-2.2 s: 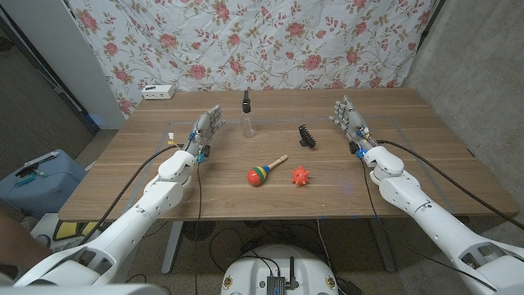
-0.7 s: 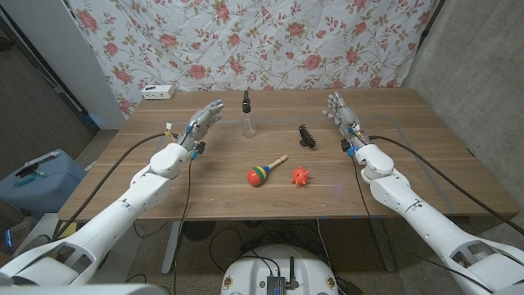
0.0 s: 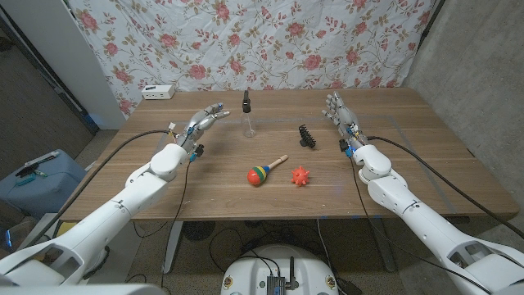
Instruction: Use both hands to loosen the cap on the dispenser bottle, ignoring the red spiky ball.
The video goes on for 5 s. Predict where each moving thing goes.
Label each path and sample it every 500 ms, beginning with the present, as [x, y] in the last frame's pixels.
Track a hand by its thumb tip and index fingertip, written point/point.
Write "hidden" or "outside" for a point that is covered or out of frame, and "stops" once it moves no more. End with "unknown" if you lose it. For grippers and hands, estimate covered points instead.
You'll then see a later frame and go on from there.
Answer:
left robot hand: [229, 113]/[222, 103] [234, 118]/[223, 104] [238, 121]/[225, 104] [240, 123]/[227, 105] [243, 124]/[229, 105] [247, 123]/[233, 105] [251, 123]/[238, 107] [254, 123]/[243, 108] [257, 123]/[246, 109] [259, 123]/[249, 111] [261, 124]/[251, 113]

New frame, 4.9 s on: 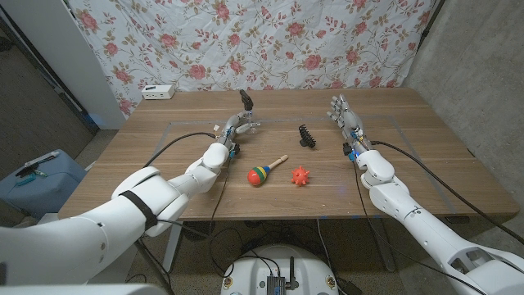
clear spray bottle with black trigger cap: [249, 115] [251, 114] [251, 113] [251, 107] [252, 105] [257, 104] [263, 105] [268, 104] [274, 104] [280, 106] [284, 108]
left robot hand: [260, 124]/[251, 113] [262, 124]/[254, 114] [263, 124]/[255, 112] [261, 117]/[254, 105] [263, 116]/[257, 102] [269, 117]/[262, 103] [273, 118]/[268, 103] [279, 117]/[273, 103] [284, 119]/[278, 104] [288, 121]/[284, 106] [292, 123]/[287, 108]
right robot hand: [327, 113]/[341, 95] [328, 113]/[342, 95] [328, 113]/[342, 96] [327, 112]/[341, 94] [327, 110]/[338, 91] [325, 107]/[334, 88] [323, 105]/[328, 84] [322, 102]/[321, 81] [321, 99]/[314, 81] [320, 96]/[307, 81] [316, 94]/[300, 84]

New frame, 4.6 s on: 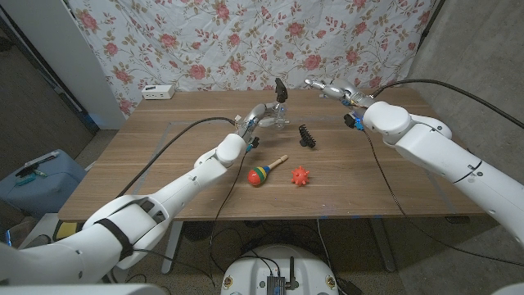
clear spray bottle with black trigger cap: [281, 107] [284, 108] [288, 110] [290, 111] [292, 112] [293, 113] stops
left robot hand: [289, 121]/[285, 107] [292, 123]/[288, 108] [295, 125]/[291, 110] [298, 126]/[293, 111] [299, 127]/[295, 113] [300, 128]/[296, 114] [301, 128]/[298, 114] [302, 128]/[298, 115] stops
right robot hand: [319, 96]/[305, 81] [315, 94]/[299, 84] [310, 91]/[293, 87] [306, 91]/[289, 91] [302, 93]/[289, 94] [299, 94]/[289, 97] [300, 95]/[290, 99] [301, 95]/[292, 100] stops

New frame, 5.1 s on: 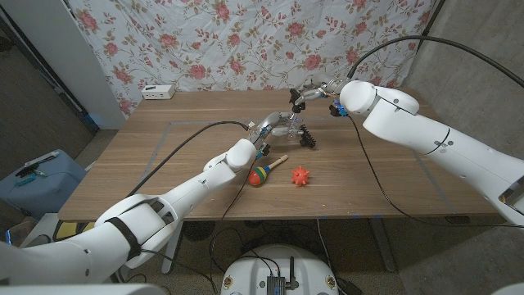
right robot hand: [302, 98]/[295, 102] [302, 98]/[296, 103] [298, 102]/[294, 92] [300, 102]/[292, 92] [301, 102]/[291, 93] [302, 103]/[290, 96] [303, 102]/[290, 98] [304, 102]/[291, 100] [305, 101]/[292, 101] [306, 99]/[293, 96] [306, 97]/[293, 91]

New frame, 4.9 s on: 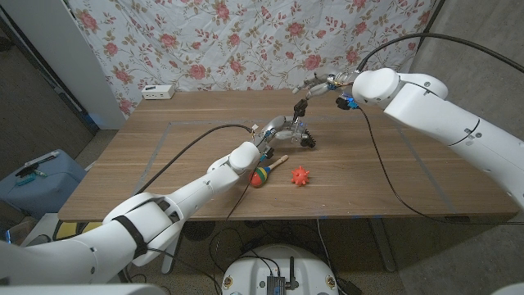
right robot hand: [306, 98]/[293, 91] [306, 95]/[291, 90] [305, 92]/[290, 89] [305, 88]/[288, 88] [307, 90]/[292, 88] [309, 95]/[292, 91] [308, 98]/[291, 93] [307, 100]/[290, 97] [308, 101]/[292, 101] [310, 102]/[297, 103] [309, 104]/[299, 102]

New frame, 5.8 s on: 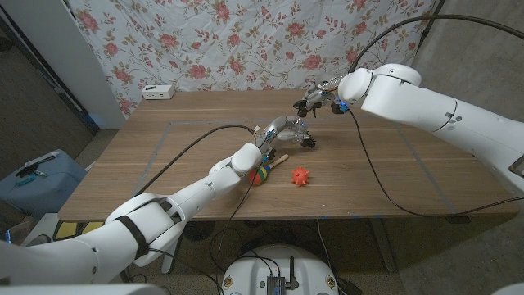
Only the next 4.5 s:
right robot hand: [308, 108]/[302, 100] [309, 108]/[300, 100] [309, 107]/[298, 98] [309, 106]/[296, 96] [304, 102]/[299, 88] [300, 96]/[299, 86] [305, 88]/[305, 82] [305, 86]/[300, 82] [305, 85]/[296, 81] [305, 84]/[294, 81]

